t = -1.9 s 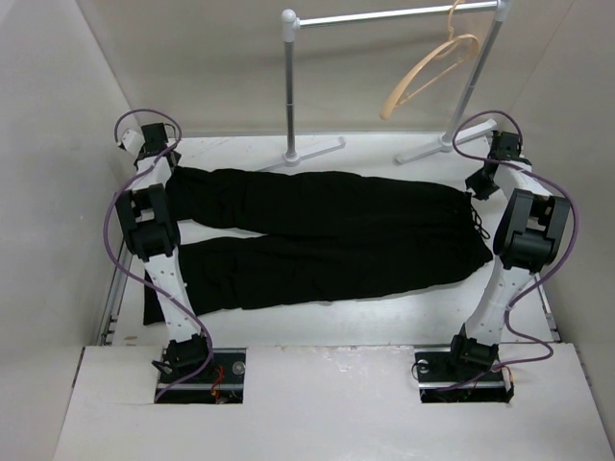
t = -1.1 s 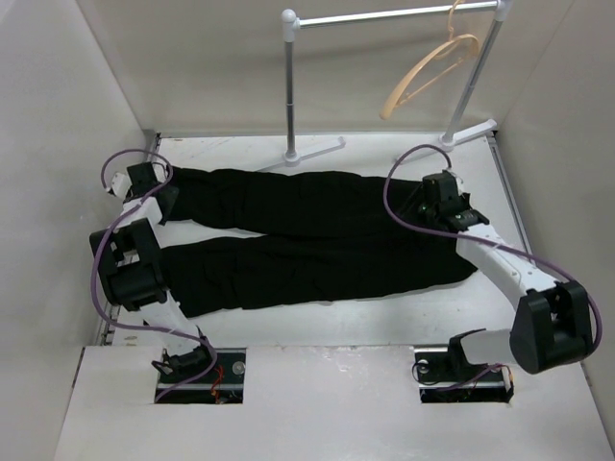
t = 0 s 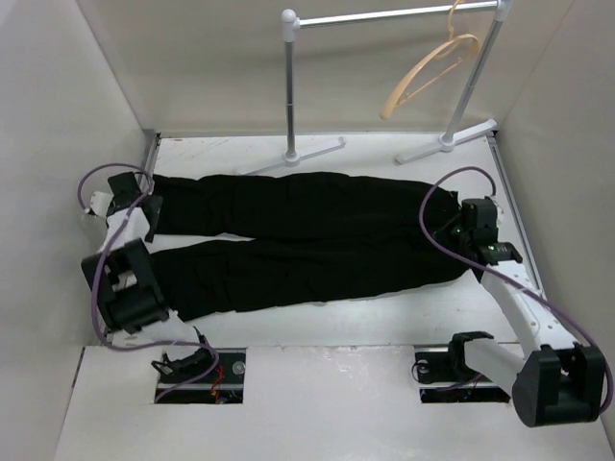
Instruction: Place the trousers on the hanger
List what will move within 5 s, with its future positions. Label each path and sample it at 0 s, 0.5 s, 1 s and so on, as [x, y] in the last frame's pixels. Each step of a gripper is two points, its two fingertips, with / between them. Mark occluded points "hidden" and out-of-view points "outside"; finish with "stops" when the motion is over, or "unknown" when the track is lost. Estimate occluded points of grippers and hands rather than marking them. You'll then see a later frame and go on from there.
black trousers: [316, 240] [316, 240] [316, 240] [315, 239] [312, 237] [311, 234] [312, 217] [312, 197] stops
robot's left gripper: [151, 231]/[157, 209] [170, 298]/[174, 281] [177, 332]/[180, 313] [178, 312]/[179, 309] [180, 289]/[181, 287] [179, 282]/[179, 280] [157, 223]/[158, 221] [168, 162]/[169, 161] [164, 171]/[176, 157] [172, 239]/[182, 217] [172, 221]/[174, 214]
robot's right gripper: [431, 234]/[432, 234] [414, 260]/[422, 267] [392, 271]/[404, 280] [408, 272]/[410, 274] [453, 275]/[459, 288] [460, 276]/[460, 276] [468, 217]/[468, 217] [445, 168]/[445, 168] [442, 163]/[452, 177] [453, 197]/[463, 216] [454, 201]/[455, 203]

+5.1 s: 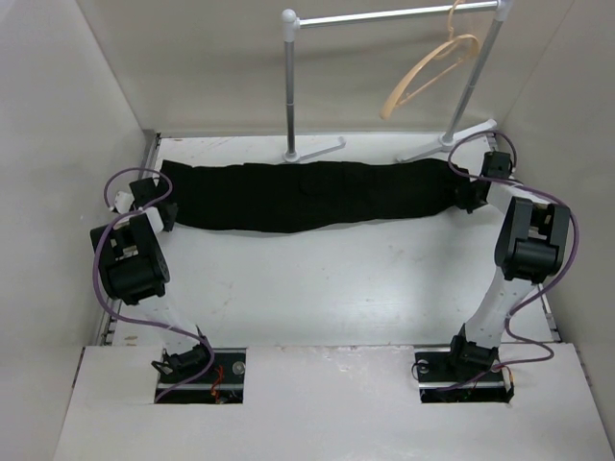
black trousers: [312, 195] [311, 216] [319, 245] [319, 245] [319, 245] [319, 245] [319, 245] [316, 245] [313, 244] [321, 243] [377, 246]
robot's left gripper: [172, 220]/[173, 215] [162, 244]/[163, 241] [152, 267]/[154, 262] [131, 246]/[140, 221] [175, 222]/[191, 207] [171, 222]/[174, 218] [168, 213]/[181, 194] [225, 196]/[245, 177] [227, 218]/[247, 199] [237, 213]/[259, 195] [240, 185]/[265, 167]
robot's right gripper: [455, 202]/[455, 202] [469, 222]/[469, 222] [484, 261]/[485, 262] [499, 223]/[505, 246] [479, 214]/[490, 234] [482, 228]/[482, 228] [485, 205]/[495, 225] [482, 246]/[490, 271] [473, 247]/[475, 255] [507, 216]/[507, 217] [480, 178]/[481, 178]

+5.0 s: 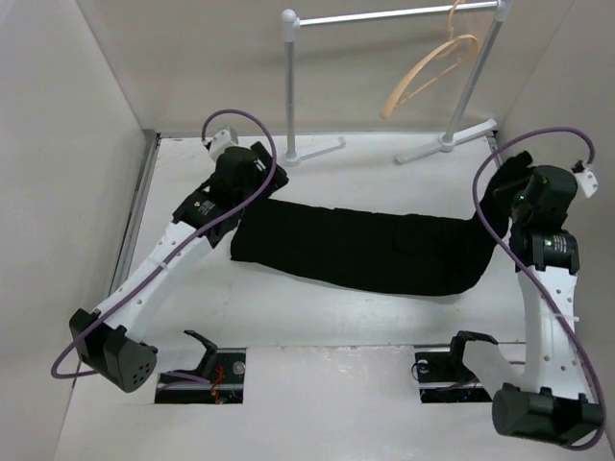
black trousers: [381, 247] [338, 239] [312, 239] [304, 239] [302, 239] [292, 237] [298, 249] [298, 251] [298, 251] [299, 252] [296, 256]
robot's left gripper: [257, 187]/[283, 171] [179, 187]/[199, 163] [168, 216]/[185, 190] [225, 234]/[243, 219] [237, 226]/[245, 220] [232, 201]/[235, 198] [204, 273]/[217, 259] [263, 214]/[278, 204] [258, 250]/[271, 241] [243, 248]/[256, 237] [216, 264]/[226, 250]
robot's right gripper: [503, 183]/[503, 183] [348, 148]/[349, 149] [239, 229]/[258, 230] [338, 218]/[350, 221] [361, 246]/[384, 254] [373, 257]/[393, 264] [371, 253]/[379, 256] [350, 255]/[361, 257] [363, 270]/[375, 273] [358, 253]/[363, 255] [366, 265]/[380, 271]

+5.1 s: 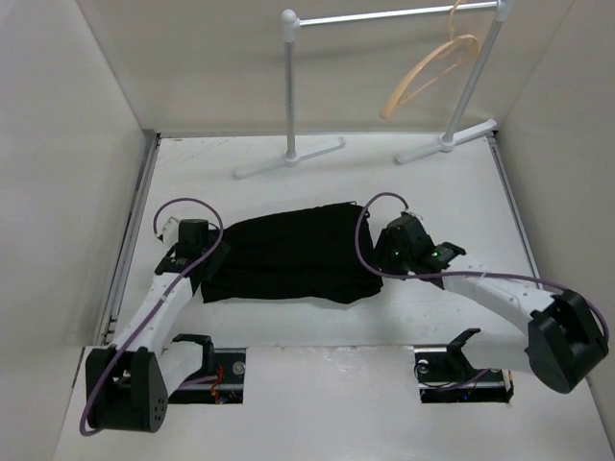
robot's left gripper: [216, 263]/[226, 249] [243, 240]/[255, 229] [224, 242]/[236, 229] [250, 252]/[264, 240] [221, 284]/[233, 269] [234, 242]/[246, 228] [226, 246]/[236, 232] [226, 228]/[237, 214] [277, 233]/[281, 231] [270, 235]/[276, 231] [268, 238]/[275, 234]
robot's right gripper: [367, 264]/[380, 269] [325, 268]/[326, 269] [326, 281]/[336, 287] [334, 213]/[335, 214] [342, 215]/[345, 217] [355, 198]/[359, 202] [365, 280]/[367, 281] [368, 241]/[375, 245] [415, 70]/[428, 81] [407, 74]/[413, 80] [404, 69]/[405, 70]

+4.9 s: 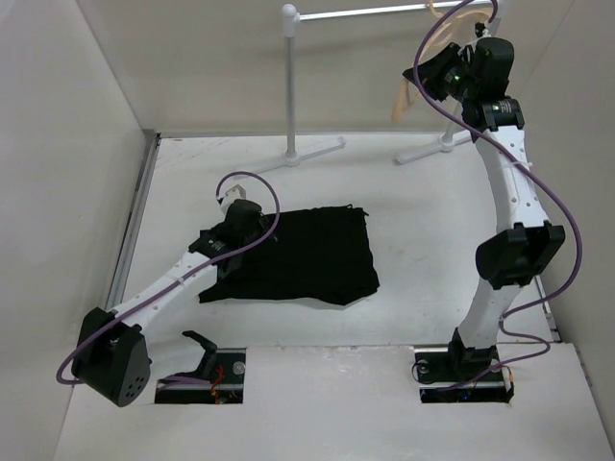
black trousers: [292, 256] [292, 256] [292, 256] [292, 256] [292, 256] [292, 256] [292, 256] [292, 256] [292, 256] [292, 256] [314, 248]
wooden hanger: [434, 53] [428, 60] [409, 112] [386, 192] [384, 221] [385, 230] [381, 254] [368, 255] [371, 254] [370, 253] [337, 256]
robot's left gripper: [270, 238]/[276, 235] [266, 231]/[280, 223] [299, 155]/[316, 146] [359, 184]/[382, 183] [369, 197]/[382, 196] [385, 210]/[389, 209] [376, 240]/[380, 239] [360, 246]/[364, 245] [363, 246]/[367, 244] [362, 246]/[366, 245] [333, 245]/[336, 243]
robot's right gripper: [405, 72]/[406, 73] [404, 75]/[405, 76] [391, 133]/[392, 133] [367, 221]/[368, 221] [371, 239]/[372, 239] [372, 248]/[373, 249] [392, 244]/[392, 244] [372, 251]/[380, 256] [365, 246]/[374, 251] [360, 253]/[362, 254] [380, 224]/[380, 224]

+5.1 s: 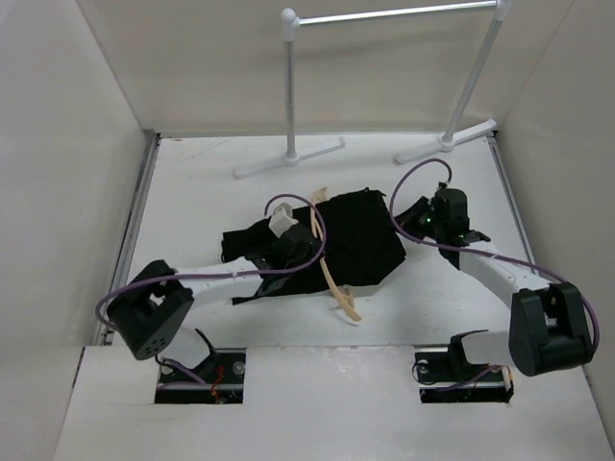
black trousers: [320, 246] [320, 249] [326, 247] [347, 232] [352, 212] [336, 211] [362, 211] [363, 205] [374, 164] [406, 112] [417, 106]
wooden hanger: [329, 256] [308, 258] [311, 249] [323, 225] [333, 201] [339, 198] [347, 194] [354, 184] [379, 135] [412, 70] [424, 60]
robot's left gripper: [322, 247]/[325, 245] [298, 247]/[302, 245] [314, 233]/[318, 232] [328, 199]/[333, 198] [334, 175]/[340, 174] [345, 170]/[350, 170] [349, 170]/[354, 170] [334, 159]/[363, 155] [265, 149]/[304, 139] [242, 228]/[277, 216] [241, 234]/[274, 219]
robot's right gripper: [386, 222]/[386, 222] [389, 234]/[389, 234] [383, 233]/[394, 244] [375, 228]/[389, 232] [416, 206]/[438, 216] [351, 223]/[362, 220] [321, 214]/[332, 212] [327, 209]/[328, 209] [351, 156]/[352, 156] [387, 71]/[388, 72] [406, 63]/[407, 64]

